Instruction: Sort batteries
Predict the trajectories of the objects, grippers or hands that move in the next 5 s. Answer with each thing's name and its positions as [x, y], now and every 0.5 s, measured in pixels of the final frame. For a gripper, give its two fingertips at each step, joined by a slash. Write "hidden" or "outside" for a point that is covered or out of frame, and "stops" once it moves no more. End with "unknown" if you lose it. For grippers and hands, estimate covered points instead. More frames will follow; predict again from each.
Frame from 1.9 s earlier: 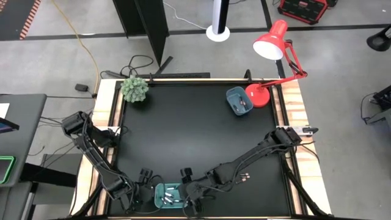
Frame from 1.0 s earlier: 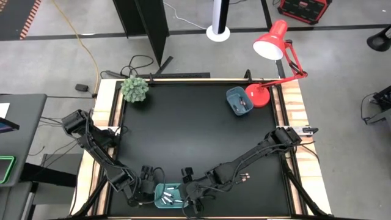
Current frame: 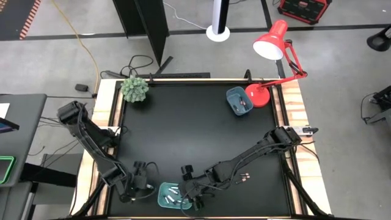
silver battery: [150, 186] [146, 196] [165, 192] [169, 191] stops
left gripper: [152, 185]/[150, 189] [148, 194]/[145, 197] [166, 189]/[164, 194] [160, 182]/[156, 191] [160, 183]/[157, 191] [160, 183]/[157, 192] [161, 184]/[158, 192] [162, 186]/[160, 192] [162, 186]/[160, 191] [162, 188]/[161, 192] [162, 190]/[161, 194]
right gripper: [181, 188]/[182, 192] [181, 186]/[183, 190] [185, 182]/[186, 186] stops

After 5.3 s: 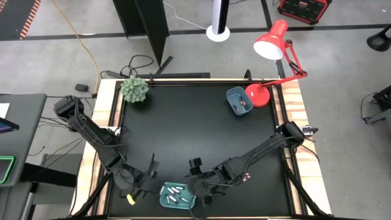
silver battery: [162, 190] [168, 190] [174, 190] stops
black and copper battery: [241, 181] hidden hidden hidden hidden hidden hidden hidden hidden hidden [232, 101]
left gripper: [162, 191]/[161, 194] [168, 188]/[165, 197] [172, 184]/[168, 198] [171, 180]/[167, 195] [171, 178]/[167, 193] stops
right gripper: [186, 180]/[188, 185] [205, 176]/[208, 186] [222, 174]/[225, 187] [228, 178]/[231, 190] [230, 181]/[232, 191] [229, 184]/[231, 190] [220, 188]/[222, 193] [222, 162]/[223, 166] [227, 128]/[228, 133] [231, 111]/[232, 117] [232, 137]/[235, 148]

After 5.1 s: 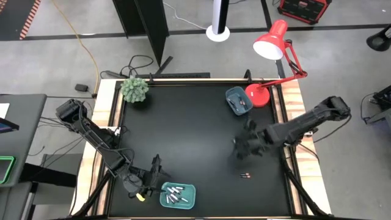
black and copper battery: [244, 174] [244, 174] hidden hidden hidden [243, 162] [241, 159] [239, 156] [237, 153] hidden hidden
right gripper: [233, 142]/[235, 154] [243, 168]/[246, 180] [243, 173]/[245, 185] [247, 173]/[247, 186] [257, 179]/[256, 191] [266, 185]/[265, 196] [261, 183]/[260, 194] [259, 185]/[258, 193] [255, 184]/[255, 189] [241, 166]/[242, 170] [228, 148]/[230, 152]

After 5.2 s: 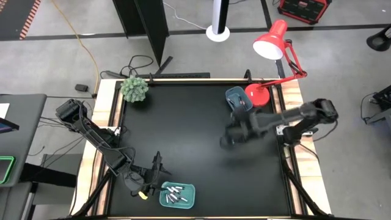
right gripper: [222, 141]/[225, 144] [230, 116]/[234, 118] [232, 124]/[239, 124] [231, 145]/[241, 143] [227, 148]/[240, 146] [224, 146]/[237, 145] [225, 147]/[232, 146] [226, 147]/[231, 146] [230, 128]/[235, 127] [232, 110]/[240, 108] [227, 112]/[239, 108]

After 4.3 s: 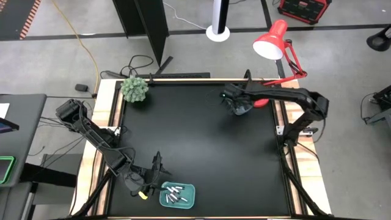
blue bin: [239, 101] [239, 101] [239, 101] [237, 99] [220, 116] [205, 135] [200, 143] stops
left gripper: [172, 174]/[168, 189] [172, 174]/[168, 189] [172, 174]/[168, 189] [172, 174]/[168, 189] [172, 174]/[168, 189] [172, 174]/[168, 189] [172, 174]/[168, 189] [165, 176]/[161, 190] [154, 182]/[150, 192] [155, 189]/[153, 194] [165, 187]/[163, 192]
right gripper: [234, 109]/[239, 108] [230, 111]/[241, 108] [222, 114]/[236, 109] [227, 111]/[232, 109] [214, 129]/[218, 128] [204, 148]/[208, 147] [199, 157]/[206, 156] [194, 164]/[203, 167] [196, 179]/[199, 188] [203, 193]/[205, 198] [204, 194]/[205, 199]

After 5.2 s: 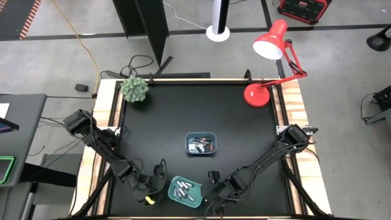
teal bin: [185, 192] [189, 184] [192, 177] [195, 173] [197, 172] [197, 172] [198, 167] [199, 165] stops
silver battery: [180, 185] [183, 177] [186, 170] [189, 167] [190, 166] [190, 166] [189, 163] [191, 162] stops
silver battery: [185, 185] [188, 178] [191, 171] [193, 168] [194, 167] [194, 167] [194, 163] [196, 162] stops
left gripper: [169, 186]/[167, 190] [173, 180]/[171, 185] [176, 175]/[175, 179] [179, 172]/[177, 176] [180, 170]/[178, 175] [180, 170]/[178, 174] [181, 169]/[179, 173] [183, 167]/[181, 171] stops
right gripper: [203, 194]/[205, 199] [203, 187]/[204, 192] [203, 180]/[204, 185] [204, 176]/[205, 181] [206, 181]/[207, 185] [204, 182]/[206, 187] [204, 176]/[205, 181] stops

